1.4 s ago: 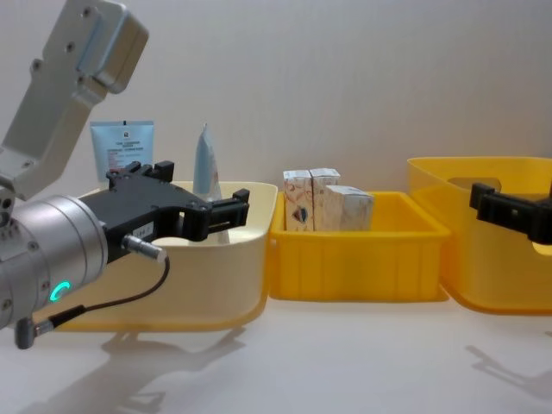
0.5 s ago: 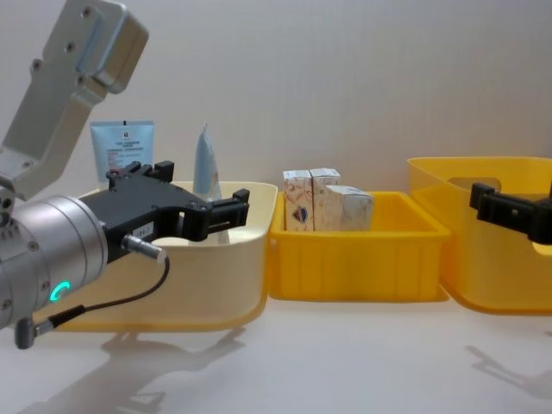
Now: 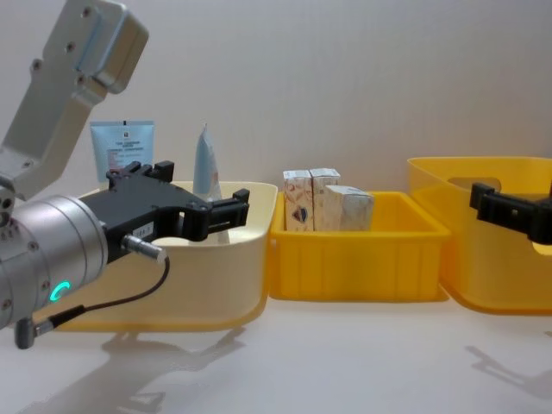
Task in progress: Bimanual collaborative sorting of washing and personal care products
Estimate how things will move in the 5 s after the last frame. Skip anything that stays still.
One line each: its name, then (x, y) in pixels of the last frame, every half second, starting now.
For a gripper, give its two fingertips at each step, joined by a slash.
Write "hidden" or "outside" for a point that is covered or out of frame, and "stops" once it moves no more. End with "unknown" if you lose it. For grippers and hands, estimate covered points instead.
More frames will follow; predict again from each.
white patterned tissue pack: (347, 229) (347, 229) (347, 229) (347, 229) (347, 229) (347, 229) (347, 229) (346, 229) (345, 229) (341, 229) (334, 228)
right gripper: (475, 198)/(550, 185) (431, 149)/(500, 137) (388, 100)/(447, 89) (348, 69)/(403, 60) (325, 114)/(388, 110) (308, 154)/(378, 154) (305, 183)/(377, 183) (302, 201)/(374, 201) (297, 204)/(369, 203) (300, 205)/(361, 203) (308, 204)/(352, 202)

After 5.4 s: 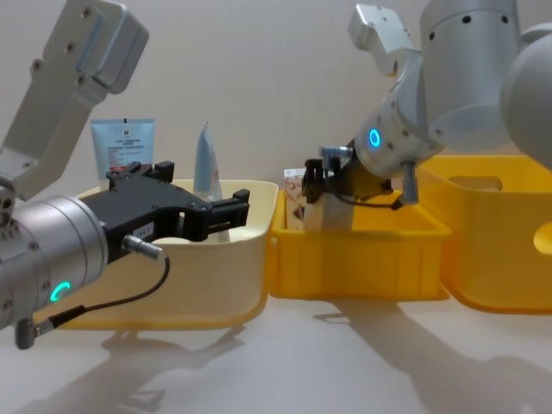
white patterned tissue pack: (329, 218) (329, 161) (393, 93) (486, 92) hidden hidden hidden hidden hidden hidden hidden
left gripper: (166, 171)/(244, 205) (166, 171)/(244, 205) (166, 171)/(244, 205) (166, 171)/(244, 205) (167, 169)/(244, 204) (168, 166)/(245, 201) (190, 104)/(264, 136) (198, 88)/(269, 116) (201, 83)/(272, 106) (190, 102)/(262, 118) (174, 126)/(245, 137)
right gripper: (310, 193)/(346, 191) (313, 124)/(349, 123) (375, 52)/(411, 52) (466, 35)/(503, 36) outside outside outside outside outside outside outside

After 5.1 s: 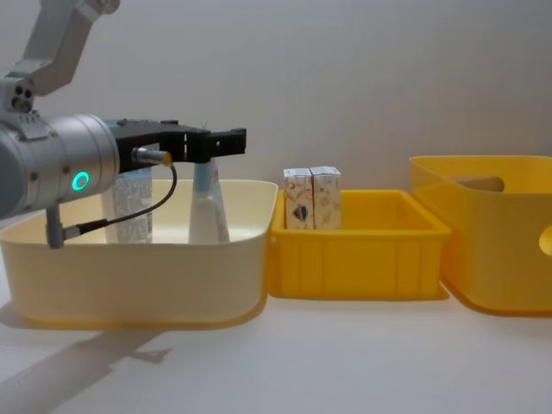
blue and white cleanser tube: (208, 205) (208, 205) (208, 205) (208, 205) (207, 205) (203, 205) (202, 205) (202, 204) (202, 204) (203, 204) (218, 191)
left gripper: (171, 130)/(241, 141) (169, 157)/(238, 167) (169, 178)/(236, 188) (170, 189)/(237, 200) (174, 196)/(235, 207) (183, 197)/(228, 206) (187, 197)/(223, 205) (189, 198)/(221, 204) (189, 198)/(221, 204) (190, 197)/(222, 204) (208, 184)/(238, 190)

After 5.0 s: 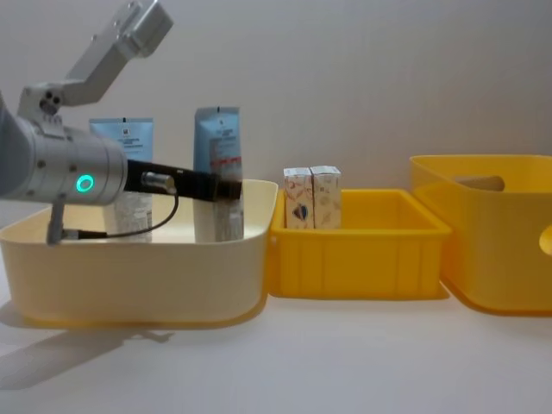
blue and white cleanser tube: (218, 191) (223, 160) (227, 106) (231, 53) (235, 0) (249, 0) (252, 0) (251, 0) (252, 0) (255, 0) (257, 0)
left gripper: (208, 184)/(238, 190) (216, 156)/(244, 161) outside outside outside outside outside outside outside outside outside
right gripper: outside outside outside outside (533, 16)/(550, 9) (493, 8)/(541, 1) (446, 9)/(500, 1) (397, 13)/(451, 2) (362, 26)/(416, 11) (335, 46)/(391, 24) (309, 65)/(365, 37)

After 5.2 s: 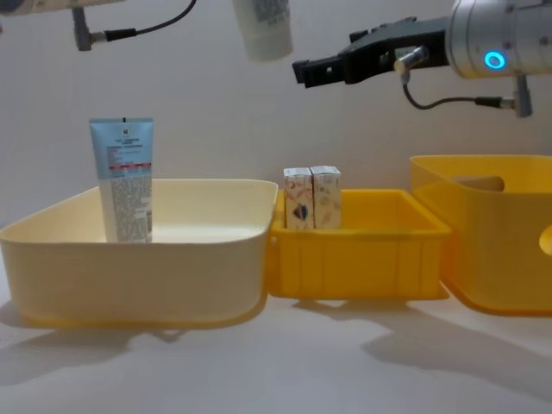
blue and white cleanser tube: (258, 0) (278, 0) (291, 0) (295, 0) (295, 2) (296, 3) (296, 4) (297, 4) (297, 4) (299, 2) (315, 2)
left gripper: outside outside outside outside outside outside (286, 0)/(309, 0) (285, 0)/(311, 0) (283, 0)/(313, 0) (276, 0)/(323, 0) (276, 0)/(328, 0)
right gripper: (298, 73)/(355, 42) (278, 89)/(335, 57) (272, 87)/(331, 54) (260, 81)/(319, 49) (261, 71)/(318, 42) (262, 61)/(318, 35) (264, 54)/(317, 30) (265, 53)/(316, 31) (266, 52)/(315, 31) (267, 49)/(315, 30) (283, 51)/(331, 30)

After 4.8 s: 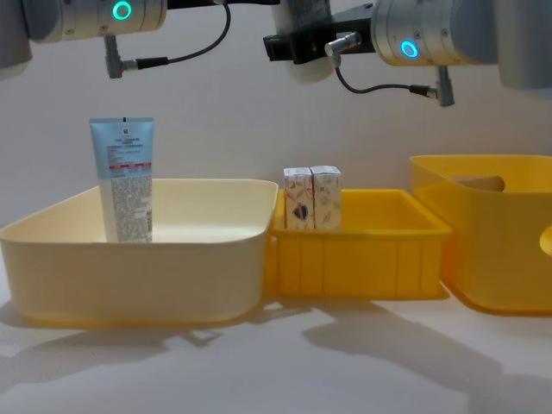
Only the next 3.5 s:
blue and white cleanser tube: (301, 1) (336, 3) (425, 1) hidden hidden hidden (548, 240) (548, 240)
right gripper: (268, 47)/(317, 28) (305, 55)/(353, 33) (395, 34)/(441, 17) (437, 45)/(487, 32) (446, 77)/(504, 67) (455, 109)/(521, 102) (450, 125)/(517, 116) (446, 130)/(513, 120)

